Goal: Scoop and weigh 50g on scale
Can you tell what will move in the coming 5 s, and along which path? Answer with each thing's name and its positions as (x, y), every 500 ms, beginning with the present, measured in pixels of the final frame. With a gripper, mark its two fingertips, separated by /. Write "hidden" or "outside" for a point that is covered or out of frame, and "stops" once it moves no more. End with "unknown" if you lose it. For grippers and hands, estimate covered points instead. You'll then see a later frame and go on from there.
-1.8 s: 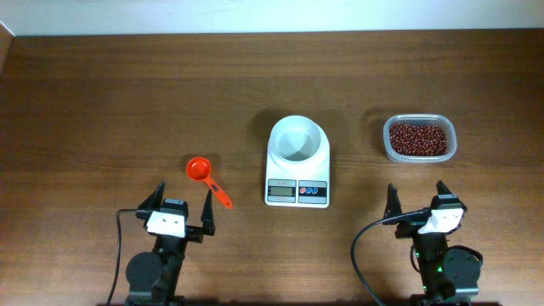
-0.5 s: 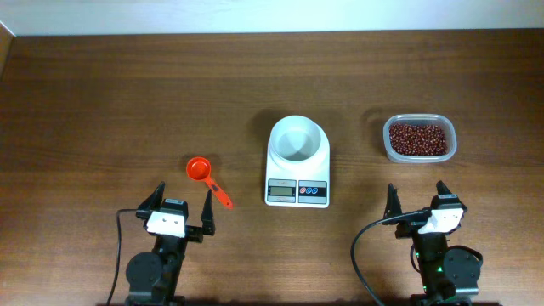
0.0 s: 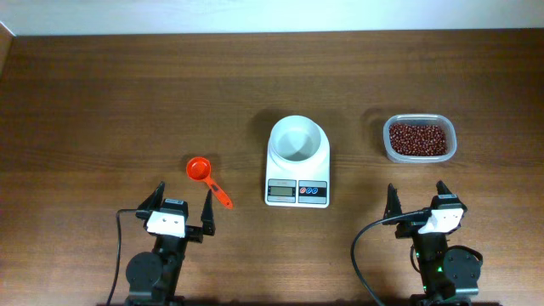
robot's left gripper: (165, 183)/(210, 190) (165, 183)/(209, 190) (165, 183)/(210, 190) (165, 183)/(209, 190) (165, 183)/(210, 192) (161, 186)/(208, 194) (158, 165)/(206, 173) (177, 164)/(221, 177) (164, 182)/(200, 166) (180, 182)/(199, 169) (194, 169)/(194, 169)

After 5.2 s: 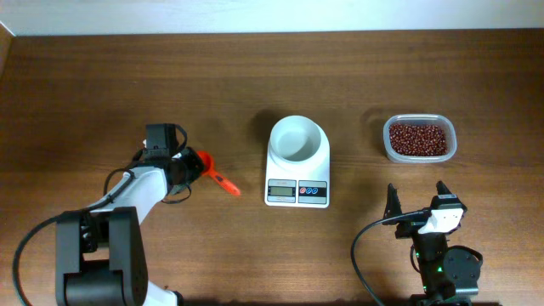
orange measuring scoop: (212, 172) (207, 173) (204, 180) (201, 184) (198, 187) (197, 190) (195, 193) (195, 198) (195, 200) (203, 201) (210, 202)
robot's left gripper: (197, 169)/(197, 169) (187, 167)/(187, 167) (183, 173)/(183, 173) (177, 183)/(177, 183) (175, 186)/(175, 186) (173, 186)/(173, 186) (171, 186)/(171, 186) (172, 206)/(172, 206) (172, 206)/(172, 206) (181, 207)/(181, 207) (190, 210)/(190, 210)
robot's right gripper: (392, 185)/(437, 182) (392, 185)/(437, 182) (392, 185)/(437, 182) (392, 185)/(437, 182) (392, 185)/(437, 182) (392, 185)/(437, 182) (392, 185)/(437, 183) (388, 186)/(433, 182) (359, 204)/(373, 198) (347, 222)/(354, 214) (345, 220)/(350, 218)

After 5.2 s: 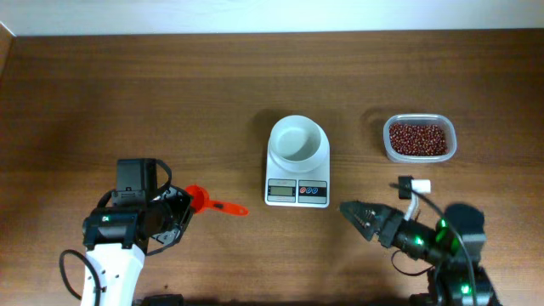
orange measuring scoop: (212, 202) (211, 205) (223, 209) (236, 213) (240, 214) (245, 214) (247, 212) (248, 212) (252, 211) (274, 223) (333, 234)
robot's left gripper: (192, 211)/(192, 211) (190, 214)/(190, 214) (204, 222)/(205, 222) (219, 223)/(219, 223) (224, 225)/(224, 225) (230, 223)/(230, 223) (231, 220)/(231, 220) (232, 220)/(232, 219) (234, 217)/(234, 216) (228, 228)/(241, 206) (223, 235)/(247, 198)
robot's right gripper: (342, 206)/(354, 208) (314, 201)/(331, 203) (272, 215)/(286, 211) (255, 215)/(265, 215) (250, 216)/(258, 215) (252, 214)/(257, 213) (252, 214)/(257, 213) (253, 214)/(257, 214) (255, 213)/(256, 213) (270, 227)/(271, 227) (337, 236)/(337, 236)

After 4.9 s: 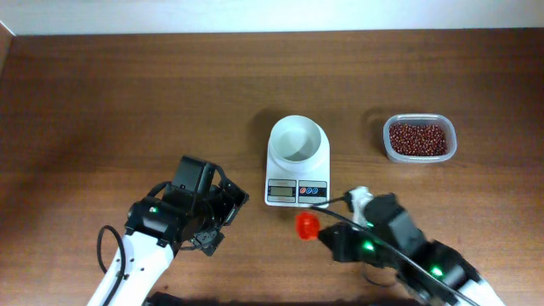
orange measuring scoop: (321, 233) (367, 231) (386, 218) (393, 211) (393, 211) (394, 210) (394, 210) (394, 210) (400, 203) (410, 195) (415, 191)
robot's left gripper: (223, 235)/(247, 198) (244, 215)/(244, 215) (289, 197)/(289, 197) (303, 191)/(303, 191) (303, 190)/(303, 190) (305, 188)/(305, 188) (304, 189)/(304, 189) (302, 188)/(302, 188) (307, 195)/(307, 195) (298, 190)/(298, 190) (306, 189)/(306, 189)
robot's right gripper: (321, 235)/(321, 235) (364, 238)/(364, 238) (388, 225)/(388, 225) (395, 216)/(395, 216) (395, 216)/(395, 216) (395, 216)/(395, 216) (395, 216)/(395, 216) (395, 216)/(395, 216) (397, 212)/(397, 212) (413, 199)/(413, 199) (415, 199)/(415, 199)

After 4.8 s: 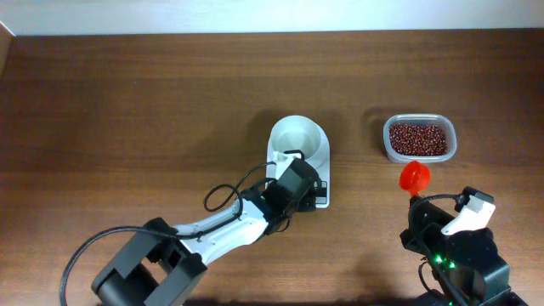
orange measuring scoop: (415, 191) (415, 191) (415, 191) (415, 191) (415, 191) (418, 189) (417, 190) (422, 188) (407, 196) (401, 204) (383, 212)
robot's left gripper: (305, 189)/(305, 189) (305, 188)/(305, 188) (304, 187)/(304, 187) (304, 188)/(304, 188) (305, 189)/(305, 189) (276, 183)/(315, 199) (220, 167)/(261, 194) (213, 177)/(245, 213) (221, 169)/(243, 213) (221, 169)/(242, 212) (217, 168)/(239, 211)
robot's right gripper: (415, 199)/(415, 199) (415, 199)/(415, 199) (415, 199)/(415, 199) (415, 199)/(415, 199) (415, 199)/(415, 199) (418, 198)/(418, 198) (417, 198)/(417, 198) (423, 195)/(424, 195) (405, 204)/(405, 204) (401, 209)/(401, 209) (382, 218)/(383, 218)

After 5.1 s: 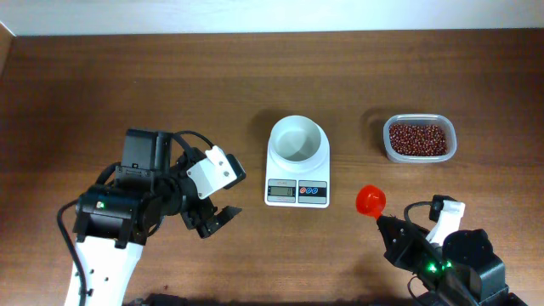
orange measuring scoop: (379, 213) (378, 211) (378, 209) (379, 206) (383, 202) (384, 201) (384, 201) (384, 201) hidden hidden hidden
robot's left gripper: (217, 168)/(239, 211) (217, 168)/(239, 211) (217, 168)/(239, 211) (217, 168)/(239, 211) (215, 165)/(239, 208) (205, 165)/(231, 204) stops
robot's right gripper: (381, 219)/(381, 219) (378, 221)/(379, 221) (379, 219)/(379, 219) (382, 212)/(382, 212) (386, 209)/(386, 209) (387, 208)/(387, 208) (387, 208)/(387, 208) (387, 208)/(387, 208) (392, 198)/(393, 198) (405, 145)/(406, 145) (432, 141)/(432, 141)

